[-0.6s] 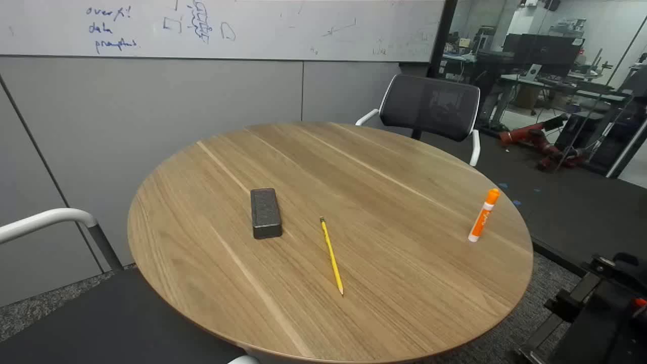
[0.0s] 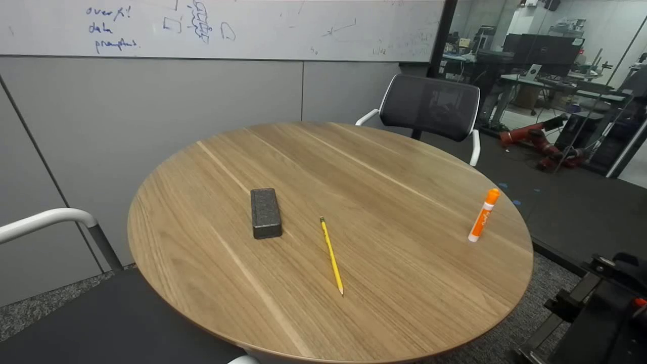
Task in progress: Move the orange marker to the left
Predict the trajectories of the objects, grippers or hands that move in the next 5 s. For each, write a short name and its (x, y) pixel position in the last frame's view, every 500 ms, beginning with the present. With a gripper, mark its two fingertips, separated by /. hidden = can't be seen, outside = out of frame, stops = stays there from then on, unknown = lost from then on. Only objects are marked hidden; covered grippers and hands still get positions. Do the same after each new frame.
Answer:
orange marker: (484, 215) (484, 215) (484, 215) (484, 215) (484, 215) (484, 215) (488, 214) (500, 209) (489, 216) (454, 233) (418, 251)
gripper: outside outside (585, 138)/(542, 151) (542, 168)/(501, 179) (523, 193)/(482, 201) (504, 205)/(477, 210) (494, 208)/(485, 210) (502, 190)/(493, 192) (493, 219)/(482, 220) (420, 244)/(407, 244) (409, 253)/(398, 253)

